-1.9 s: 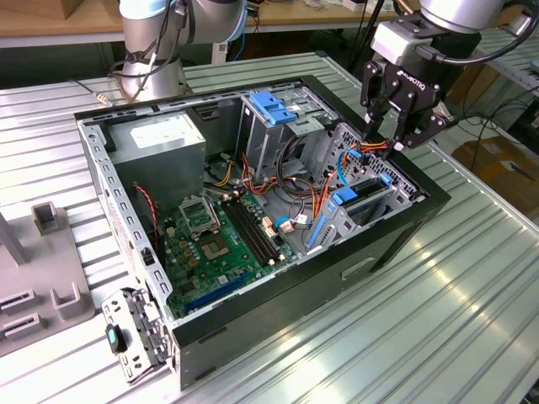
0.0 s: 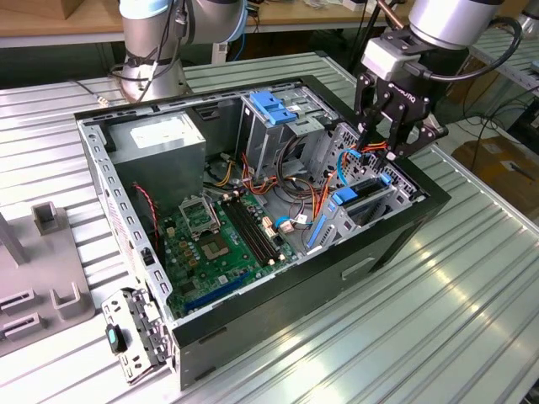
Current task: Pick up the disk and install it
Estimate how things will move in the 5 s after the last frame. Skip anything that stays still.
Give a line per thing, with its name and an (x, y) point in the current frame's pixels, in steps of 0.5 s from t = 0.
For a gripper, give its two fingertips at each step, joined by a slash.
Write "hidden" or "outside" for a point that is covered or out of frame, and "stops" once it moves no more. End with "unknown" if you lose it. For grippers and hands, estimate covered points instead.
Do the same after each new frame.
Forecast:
gripper: (363, 147)/(381, 164) (362, 149)/(379, 166) (360, 151)/(378, 168) (361, 152)/(378, 169) (361, 151)/(379, 168) (364, 155)/(375, 166) (368, 159)/(371, 162) stops

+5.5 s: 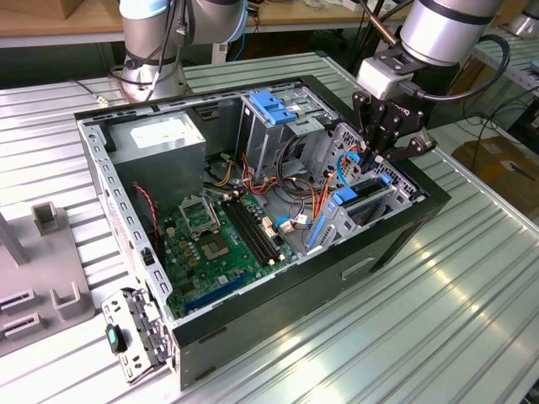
gripper: (367, 163)/(370, 166) (368, 164)/(371, 167) (370, 168)/(373, 171) (369, 169)/(372, 172) (368, 172)/(371, 174) (365, 176)/(368, 179) stops

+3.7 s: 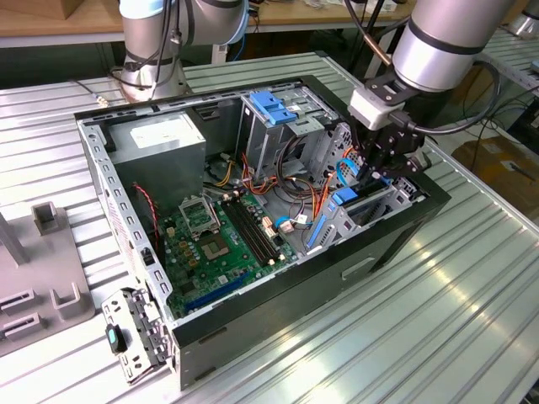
gripper: (365, 177)/(368, 180) (364, 178)/(367, 181) (363, 179)/(366, 182) (363, 179)/(366, 182) (363, 179)/(366, 182) (360, 176)/(369, 185) (361, 175)/(370, 184) (365, 167)/(374, 177) (366, 167)/(375, 176) (373, 164)/(382, 173) (375, 163)/(384, 172)

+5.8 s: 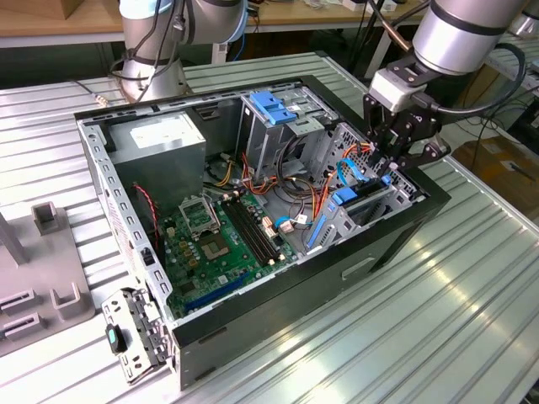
gripper: (376, 162)/(385, 171) (376, 161)/(386, 169) (378, 158)/(387, 167) (380, 155)/(389, 164) (382, 152)/(392, 161) (383, 150)/(393, 159) (384, 149)/(394, 158) stops

